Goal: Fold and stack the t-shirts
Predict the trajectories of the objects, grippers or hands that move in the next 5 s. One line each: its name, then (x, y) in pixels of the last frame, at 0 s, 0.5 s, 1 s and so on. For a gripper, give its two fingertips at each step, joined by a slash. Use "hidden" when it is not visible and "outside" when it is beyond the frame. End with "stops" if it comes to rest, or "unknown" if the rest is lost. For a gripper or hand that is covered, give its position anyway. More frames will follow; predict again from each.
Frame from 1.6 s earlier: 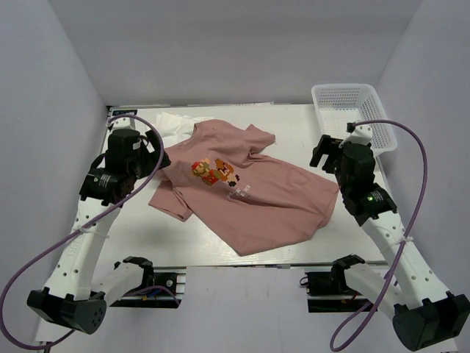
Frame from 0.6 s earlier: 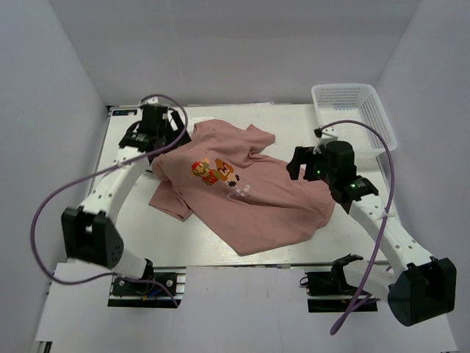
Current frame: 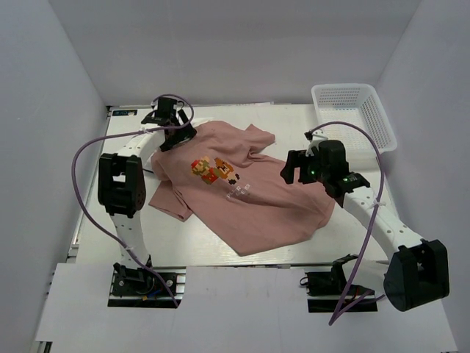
pink t-shirt with pixel game print: (243, 187) (229, 179) (214, 171) (201, 164) (201, 164) (203, 164) (214, 170) (239, 183) stops
stack of folded white and blue t-shirts: (183, 143) (169, 137) (155, 131) (142, 126) stops
robot's left gripper: (171, 147)/(190, 136) (157, 148)/(175, 135) (138, 139)/(156, 128) (130, 129)/(148, 118) (111, 98)/(132, 86) (114, 134)/(136, 120) (116, 139)/(138, 125) (124, 142)/(145, 128) (161, 200)/(178, 188) (177, 211)/(194, 201) (197, 204)/(200, 202)
robot's right gripper: (281, 172)/(302, 170) (272, 180)/(292, 175) (254, 184)/(271, 174) (247, 183)/(263, 170) (226, 185)/(238, 169) (229, 178)/(229, 178) (258, 158)/(258, 158) (276, 180)/(293, 173) (288, 189)/(312, 186) (295, 193)/(319, 192) (265, 210)/(282, 196)

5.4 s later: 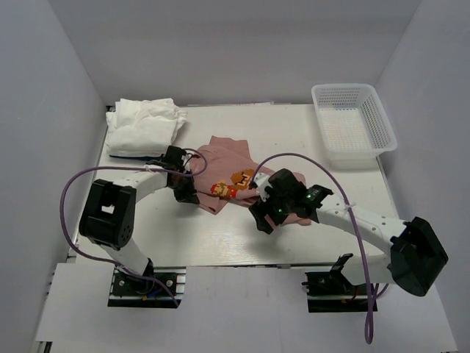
pink t-shirt with pixel game print: (242, 183) (241, 180) (236, 172) (234, 143) (226, 114) (229, 120) (242, 74) (233, 110) (232, 145) (234, 167) (234, 167)
robot's left gripper: (198, 202)/(198, 202) (193, 184)/(193, 184) (190, 166)/(190, 166) (152, 92)/(152, 92) (116, 35)/(116, 35) (145, 28)/(145, 28) (157, 11)/(157, 11) (152, 92)/(152, 92) (160, 194)/(169, 189) (158, 182)/(180, 171) (168, 205)/(188, 196)
robot's right gripper: (258, 227)/(271, 212) (266, 228)/(276, 219) (269, 198)/(269, 198) (302, 119)/(302, 119) (337, 60)/(337, 60) (313, 60)/(313, 60) (318, 28)/(318, 28) (298, 102)/(298, 102) (272, 194)/(280, 179) (281, 175)/(302, 169) (289, 208)/(309, 212)

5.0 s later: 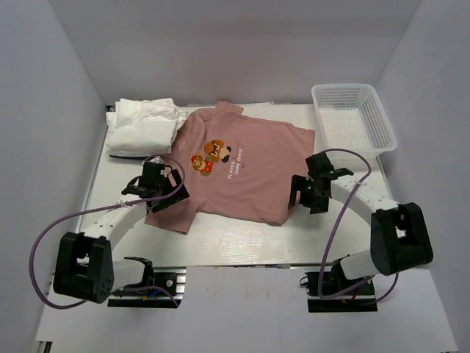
pink t-shirt with pixel game print: (234, 167) (234, 168) (233, 172) (236, 177) (245, 182) (244, 182) (236, 181) (236, 181) (236, 181) (237, 181) (240, 182)
robot's left gripper: (168, 204)/(188, 195) (171, 215)/(190, 203) (178, 240)/(197, 226) (167, 193)/(189, 181) (166, 177)/(188, 166) (170, 186)/(191, 176) (169, 189)/(191, 179) (176, 193)/(197, 184) (179, 197)/(200, 188) stops
robot's right gripper: (289, 207)/(310, 212) (305, 211)/(305, 211) (293, 202)/(307, 206) (308, 210)/(308, 210) (329, 222)/(329, 222) (306, 189)/(306, 189) (248, 165)/(262, 165) (265, 181)/(286, 183) (263, 193)/(280, 195) (269, 197)/(269, 197) (309, 213)/(310, 213)

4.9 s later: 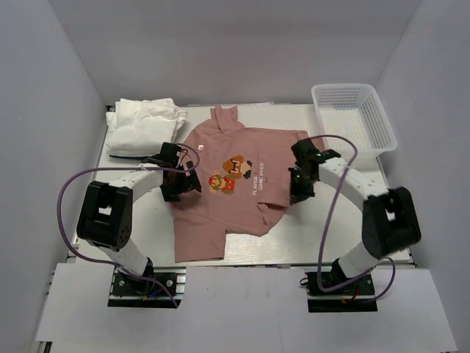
pink t-shirt with pixel game print: (238, 181) (248, 185) (249, 185) (250, 185) (242, 185) (236, 183) (235, 179) (237, 174) (239, 171) stops
robot's left gripper: (180, 200)/(200, 191) (179, 201)/(200, 193) (183, 178)/(204, 171) (199, 151)/(218, 146) (180, 158)/(200, 150) (178, 157)/(196, 149) (182, 148)/(200, 141) (184, 139)/(201, 130) (183, 138)/(200, 129) (190, 130)/(207, 123) (175, 136)/(193, 128)
robot's right gripper: (292, 203)/(292, 203) (321, 234)/(330, 239) (310, 201)/(334, 210) (285, 170)/(306, 173) (264, 167)/(284, 166) (263, 152)/(283, 151) (268, 156)/(288, 156) (270, 147)/(289, 147) (269, 143)/(288, 140) (265, 130)/(284, 126) (271, 135)/(291, 131)

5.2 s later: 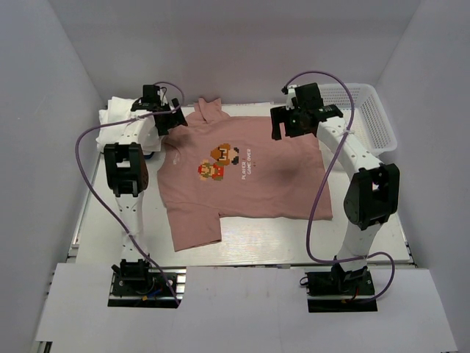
pink t-shirt with pixel game print: (239, 171) (239, 171) (239, 171) (239, 171) (239, 171) (239, 171) (239, 171) (239, 176) (238, 182) (241, 174) (241, 162)
robot's left gripper: (168, 133)/(185, 125) (159, 127)/(176, 119) (175, 127)/(193, 121) (185, 193)/(205, 184) (171, 256)/(191, 240) (180, 240)/(181, 238) (183, 242)/(183, 242) (183, 249)/(183, 249) (186, 252)/(186, 252) (200, 191)/(200, 191) (194, 159)/(194, 159)
robot's right gripper: (273, 137)/(294, 132) (274, 142)/(295, 138) (277, 154)/(298, 151) (287, 185)/(309, 188) (291, 184)/(312, 190) (299, 185)/(321, 193) (318, 208)/(336, 219) (326, 218)/(326, 218) (323, 226)/(323, 226) (319, 190)/(319, 190) (321, 167)/(321, 167)

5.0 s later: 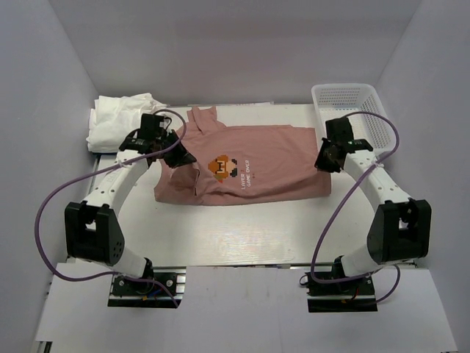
pink t-shirt with pixel game print: (241, 162) (242, 158) (242, 157) (242, 156) (242, 156) (242, 156) (238, 179) (238, 184) stops
robot's left gripper: (195, 160)/(195, 160) (189, 153)/(189, 153) (183, 143)/(183, 143) (182, 143)/(187, 138) (173, 155)/(189, 141) (173, 183)/(189, 169) (164, 210)/(181, 195) (177, 207)/(194, 192) (190, 206)/(202, 197) (197, 190)/(197, 190) (207, 174)/(207, 174)
robot's right gripper: (320, 168)/(320, 168) (321, 154)/(321, 154) (320, 154)/(320, 154) (314, 153)/(323, 155) (300, 151)/(321, 157) (279, 171)/(299, 175) (279, 192)/(299, 195) (275, 190)/(294, 191) (279, 191)/(299, 192) (280, 193)/(301, 193) (282, 192)/(303, 193)

